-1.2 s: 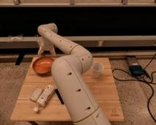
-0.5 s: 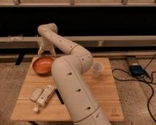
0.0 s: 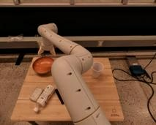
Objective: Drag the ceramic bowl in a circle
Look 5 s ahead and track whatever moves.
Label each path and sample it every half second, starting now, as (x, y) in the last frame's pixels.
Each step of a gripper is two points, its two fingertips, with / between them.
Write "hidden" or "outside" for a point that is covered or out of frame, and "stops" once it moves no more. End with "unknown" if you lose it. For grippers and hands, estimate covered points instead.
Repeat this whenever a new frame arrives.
orange ceramic bowl: (44, 66) (44, 66) (44, 66) (44, 66) (44, 66) (44, 66) (44, 66) (48, 67) (52, 69) (50, 71) (43, 75)
robot's right gripper: (54, 57)/(38, 57) (54, 57)/(38, 57) (54, 57)/(38, 57) (55, 58)/(40, 57) (58, 62)/(44, 63) (57, 65)/(43, 66) (57, 68)/(45, 68) (56, 69)/(52, 69) (61, 70)/(60, 70) (62, 72)/(61, 72) (54, 73)/(53, 73)

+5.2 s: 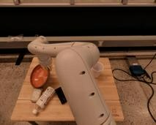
orange ceramic bowl: (40, 76) (39, 71) (46, 66) (55, 67) (58, 72) (54, 76) (46, 75) (41, 72) (46, 66) (53, 64) (54, 68)
robot's right gripper: (50, 72)/(49, 73) (48, 67)/(47, 67) (55, 62)/(54, 63) (64, 64)/(63, 65) (69, 71)/(68, 71) (65, 72)/(64, 73) (56, 71)/(55, 71) (49, 67)/(48, 68) (54, 62)/(53, 63) (63, 62)/(62, 63) (66, 67)/(62, 67)

